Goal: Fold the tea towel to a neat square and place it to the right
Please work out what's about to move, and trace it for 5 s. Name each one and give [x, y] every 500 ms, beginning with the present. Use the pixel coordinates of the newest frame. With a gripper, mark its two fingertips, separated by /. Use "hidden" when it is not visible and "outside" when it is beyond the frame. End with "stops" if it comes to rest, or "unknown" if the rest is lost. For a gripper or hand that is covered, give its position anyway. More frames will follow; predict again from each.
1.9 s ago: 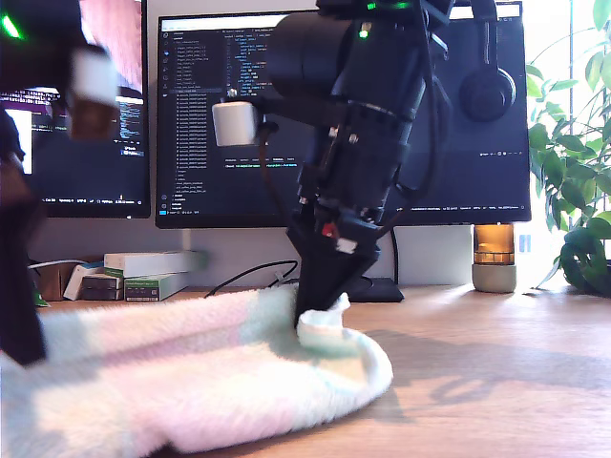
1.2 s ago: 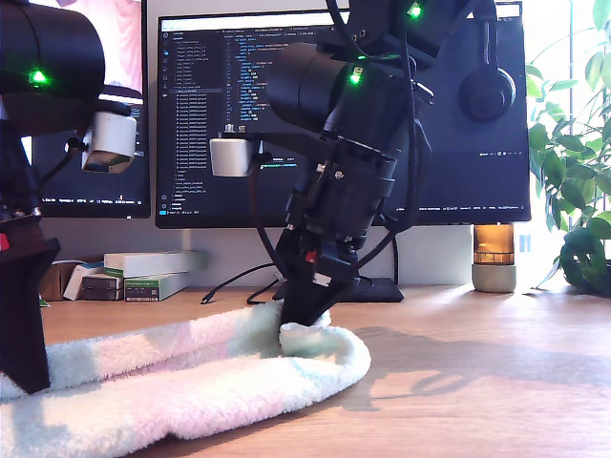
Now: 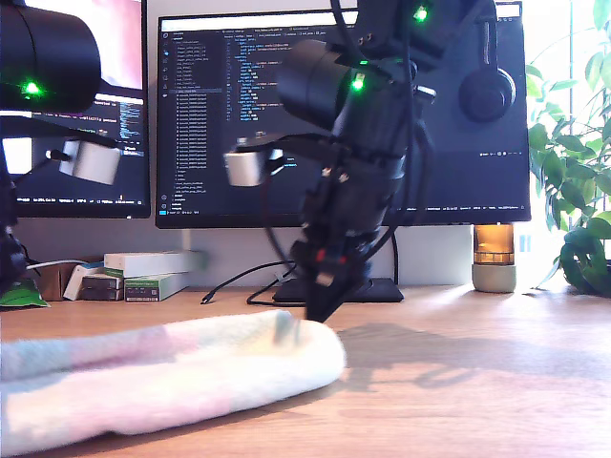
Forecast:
pastel checked tea towel: [158, 374] [155, 372] [153, 371] [153, 370] [153, 370] [153, 370] [153, 370] [156, 370] [165, 370] [223, 365] [278, 363]
left gripper: [0, 377]/[0, 372] [4, 342]/[7, 339] [7, 308]/[15, 305] [48, 250]/[54, 246] [80, 181]/[85, 176] [37, 168]/[42, 163] [29, 260]/[36, 255] [21, 337]/[31, 333] [15, 385]/[27, 382] [99, 362]/[109, 359] [182, 341]/[192, 337]
right gripper: [307, 326]/[316, 323] [308, 305]/[316, 303] [309, 284]/[317, 282] [303, 267]/[311, 268] [310, 218]/[317, 222] [332, 192]/[340, 196] [305, 240]/[312, 243] [282, 301]/[289, 304] [272, 358]/[279, 360] [295, 373]/[305, 376] [314, 389]/[327, 392]

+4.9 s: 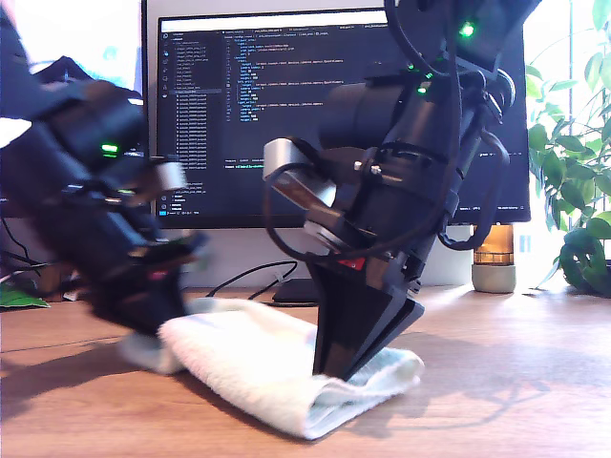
pastel checked tea towel: [275, 361] [299, 379] [287, 385] [274, 388] stops
left gripper: [174, 342]/[183, 338] [247, 336]/[256, 332] [261, 334]/[270, 330] [273, 332]/[281, 327] [267, 274]/[274, 269] [241, 225]/[247, 220] [205, 214]/[212, 205] [190, 263]/[198, 250] [155, 329]/[169, 310] [85, 394]/[120, 359] [116, 428]/[174, 369]
right gripper: [316, 386]/[328, 389] [297, 405]/[315, 409] [270, 406]/[287, 410] [241, 406]/[256, 410] [258, 303]/[271, 309] [271, 228]/[282, 234] [351, 203]/[358, 212] [421, 212]/[430, 226] [452, 239]/[469, 260] [453, 296]/[497, 341] [409, 312]/[477, 379]

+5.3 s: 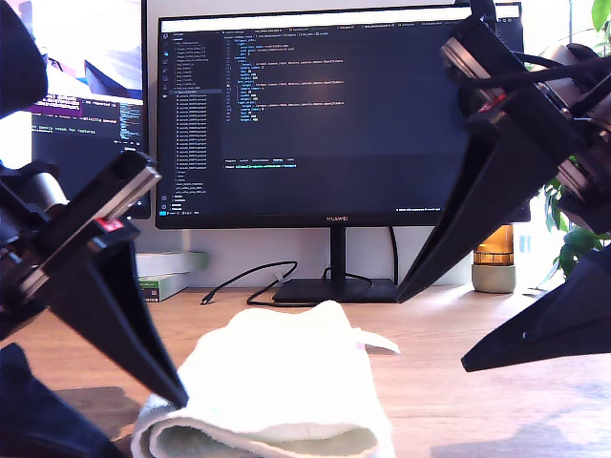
pastel checked tea towel: [274, 386] [279, 386] [309, 379] [345, 313] [348, 305] [348, 305] [348, 301] [355, 305] [366, 317] [376, 325] [386, 326]
left gripper: [130, 456]/[183, 403] [174, 443]/[202, 408] [216, 376]/[229, 355] [281, 252]/[293, 231] [289, 239]/[302, 214] [289, 239]/[302, 214] [288, 241]/[299, 215] [281, 231]/[290, 201] [274, 239]/[287, 204] [264, 268]/[277, 236] [250, 331]/[259, 313]
right gripper: [399, 300]/[465, 365] [401, 300]/[466, 363] [374, 269]/[428, 327] [320, 219]/[349, 236] [366, 292]/[386, 248] [378, 374]/[407, 290] [347, 299]/[375, 248] [335, 307]/[359, 278] [352, 326]/[374, 297] [366, 339]/[386, 312] [375, 343]/[393, 320]

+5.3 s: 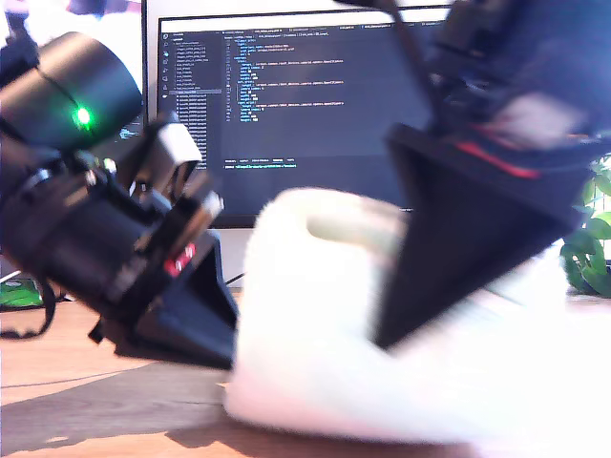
pastel checked tea towel: [391, 327] [406, 328] [398, 322] [399, 355] [392, 375] [386, 385] [386, 376] [378, 375] [357, 376] [342, 376] [340, 378]
left gripper: [242, 369]/[248, 360] [256, 410]/[264, 397] [258, 425]/[269, 409] [260, 426]/[271, 409] [263, 424]/[274, 406] [268, 423]/[279, 405] [273, 426]/[285, 407] [275, 428]/[287, 410] [255, 373]/[264, 360] [246, 305]/[255, 294] [267, 350]/[275, 340]
right gripper: [381, 345]/[397, 325] [385, 320]/[401, 304] [384, 282]/[400, 271] [378, 357]/[395, 341] [378, 382]/[396, 364] [382, 385]/[400, 368] [383, 367]/[399, 353] [362, 360]/[378, 347] [338, 360]/[354, 348] [326, 360]/[342, 348] [323, 365]/[339, 355]

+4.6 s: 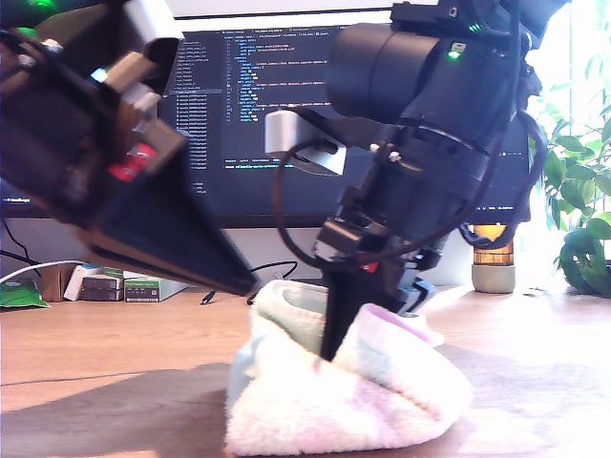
pastel checked tea towel: [341, 376] [339, 378] [342, 375] [345, 373] [349, 375] [349, 375] [349, 375] [341, 376] [330, 377] [530, 325] [609, 340]
left gripper: [248, 295]/[257, 283] [271, 364]/[279, 354] [279, 394]/[288, 384] [278, 396]/[287, 385] [277, 359]/[285, 351] [241, 262]/[249, 252] [196, 164]/[203, 155] [160, 141]/[167, 129] [126, 135]/[134, 120] stops
right gripper: [325, 360]/[341, 348] [323, 367]/[338, 356] [329, 353]/[340, 344] [351, 297]/[358, 293] [342, 239]/[349, 237] [306, 154]/[314, 155] [317, 182]/[325, 185] [318, 274]/[332, 275] [313, 375]/[335, 373] [515, 308]/[536, 308] outside

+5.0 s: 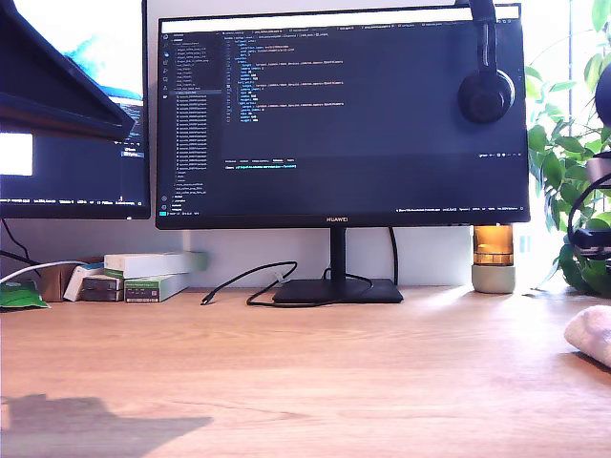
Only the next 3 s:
left gripper: [123, 139]/[132, 124] [102, 144]/[109, 131] [81, 149]/[87, 137] [59, 155]/[64, 144] outside outside outside

